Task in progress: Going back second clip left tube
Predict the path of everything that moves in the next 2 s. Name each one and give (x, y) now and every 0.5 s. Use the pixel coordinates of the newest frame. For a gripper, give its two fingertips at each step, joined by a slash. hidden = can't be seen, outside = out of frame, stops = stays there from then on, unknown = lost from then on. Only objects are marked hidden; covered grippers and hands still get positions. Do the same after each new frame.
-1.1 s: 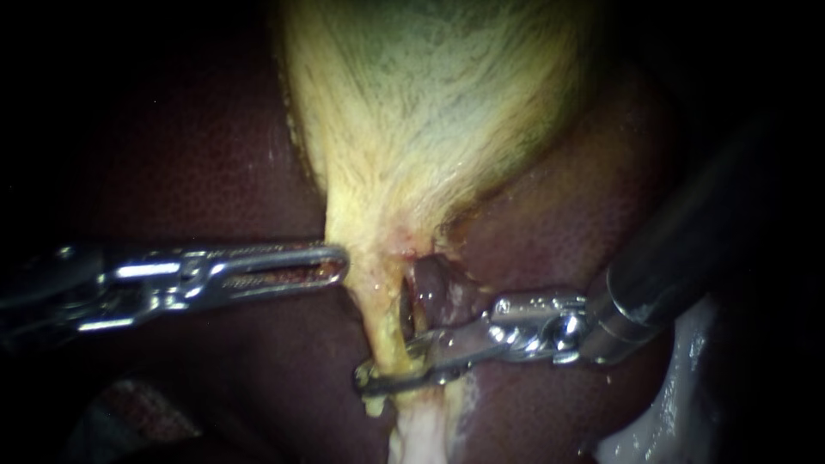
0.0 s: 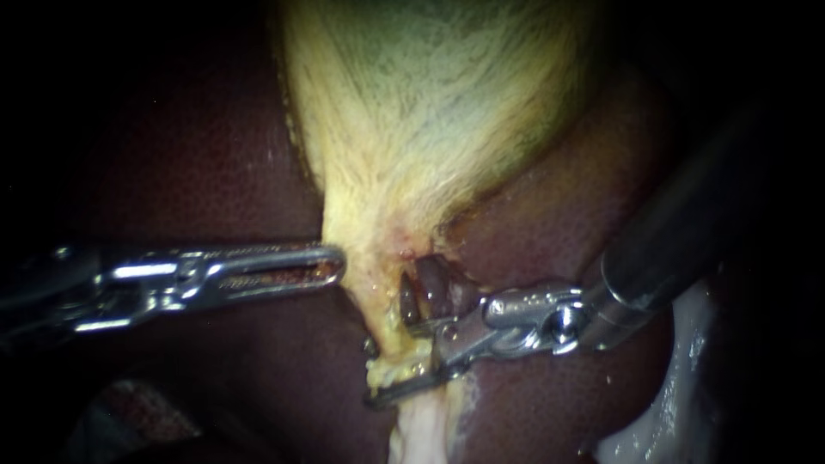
left gripper: (344, 260)/(343, 269) (342, 261)/(341, 270) (340, 261)/(339, 270) (346, 258)/(345, 267) (371, 254)/(368, 263)
right gripper: (366, 345)/(367, 403) (387, 322)/(389, 391) (442, 293)/(450, 369) (492, 275)/(504, 357) (500, 260)/(511, 343)

